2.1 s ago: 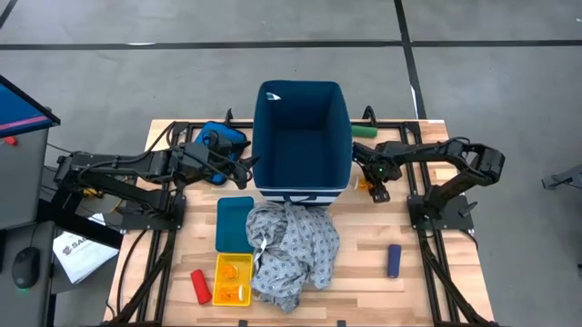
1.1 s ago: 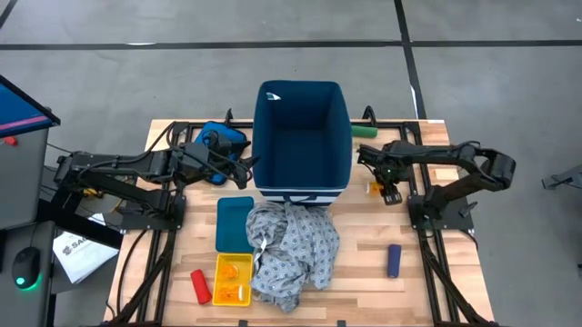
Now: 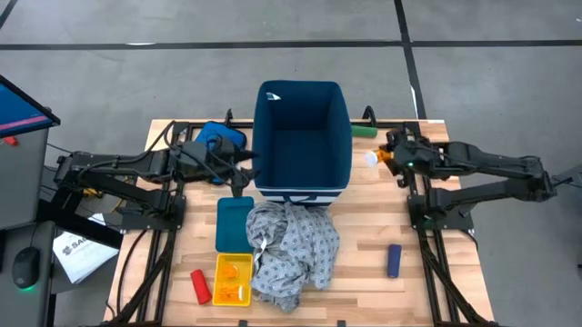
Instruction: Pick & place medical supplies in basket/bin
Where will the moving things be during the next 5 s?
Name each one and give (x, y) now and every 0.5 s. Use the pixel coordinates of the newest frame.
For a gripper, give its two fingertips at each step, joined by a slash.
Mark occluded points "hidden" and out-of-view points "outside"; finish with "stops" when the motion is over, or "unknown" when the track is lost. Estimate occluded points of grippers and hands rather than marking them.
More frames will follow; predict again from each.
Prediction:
orange pill bottle with white cap: (378, 157) (353, 151) (324, 153) (309, 161) (301, 162) (297, 158) (295, 155) (294, 153) (294, 151) (288, 152) (284, 157)
robot's left gripper: (261, 156)/(267, 170) (262, 163)/(257, 177) (279, 156)/(282, 174) (285, 142)/(286, 156) (295, 154)/(290, 164) (297, 156)/(289, 166) (296, 156)/(290, 164) (296, 152)/(292, 158) stops
robot's right gripper: (379, 146)/(381, 156) (350, 133)/(355, 136) (318, 141)/(324, 139) (297, 152)/(303, 148) (294, 148)/(299, 144) (287, 147)/(292, 143) (285, 142)/(291, 138) (286, 141)/(291, 138) (286, 137)/(291, 134) (279, 138)/(284, 134) (276, 142)/(280, 139)

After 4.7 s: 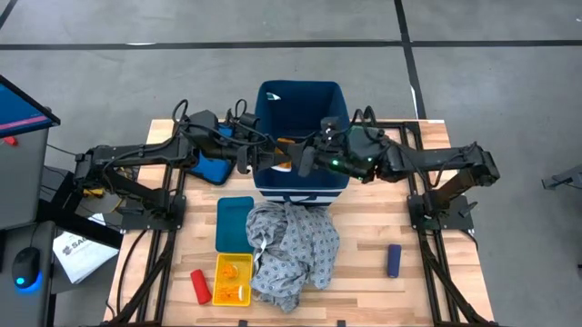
orange pill bottle with white cap: (284, 154) (284, 158) (284, 161) (284, 162) (284, 162) (284, 162) (282, 166) (272, 183) (248, 225) (218, 273) (224, 278)
robot's left gripper: (296, 152)/(291, 157) (296, 156)/(290, 162) (295, 163)/(289, 169) (295, 165)/(290, 169) (294, 165)/(290, 168) (294, 165)/(290, 169) (293, 172)/(289, 175) (287, 183)/(281, 187) (255, 232)/(249, 237) (221, 281)/(220, 289) (227, 275)/(233, 280)
robot's right gripper: (275, 141)/(280, 138) (275, 145)/(280, 142) (275, 149)/(279, 145) (275, 149)/(279, 146) (275, 149)/(279, 146) (274, 149)/(279, 145) (275, 142)/(280, 138) (276, 133)/(281, 129) (295, 113)/(300, 109) (301, 124)/(306, 120) (305, 133)/(310, 128)

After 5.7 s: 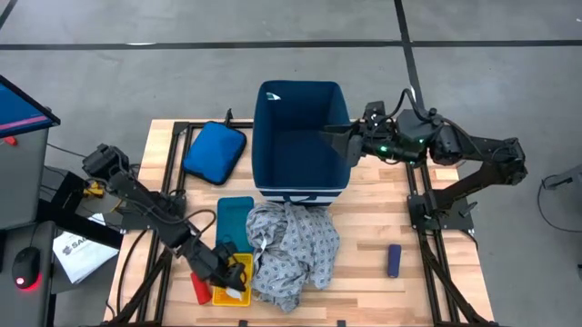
orange pill bottle with white cap: (234, 284) (233, 284) (234, 284) (232, 284) (240, 271) stops
robot's left gripper: (237, 291)/(244, 291) (233, 288)/(242, 288) (233, 286)/(244, 287) (229, 286)/(242, 287) (220, 275)/(231, 277) (186, 286)/(199, 291) (182, 275)/(195, 277) (189, 274)/(200, 276) stops

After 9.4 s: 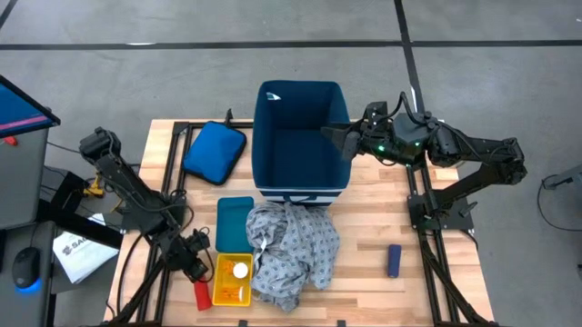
red bandage roll: (202, 292) (203, 293) (230, 231) (229, 202) (222, 204) (224, 206) stops
robot's left gripper: (200, 277)/(200, 277) (201, 276)/(201, 277) (221, 204)/(221, 204) (218, 191)/(218, 191) (221, 197)/(221, 197) (224, 201)/(224, 202) (225, 200)/(225, 200) (227, 202)/(227, 202) (225, 200)/(225, 201) (225, 201)/(226, 204) (223, 197)/(228, 205)

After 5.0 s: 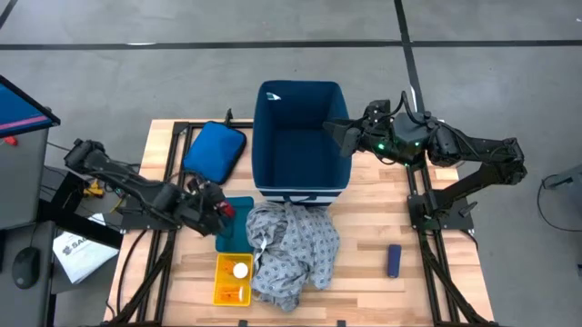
robot's left gripper: (223, 197)/(228, 205) (228, 192)/(231, 201) (236, 180)/(238, 187) (253, 179)/(254, 186) (254, 177)/(255, 183) (254, 174)/(256, 181) (255, 175)/(257, 182) (257, 179)/(258, 187) (260, 183)/(261, 193) (266, 188)/(265, 198) (264, 180)/(265, 190)
robot's right gripper: (323, 123)/(331, 120) (324, 129)/(333, 124) (318, 139)/(328, 134) (257, 156)/(262, 153) (241, 164)/(243, 163) (241, 162)/(244, 160) (242, 159)/(244, 158) (242, 161)/(243, 159) (242, 162)/(243, 161) (241, 166)/(242, 164) (244, 168)/(245, 165)

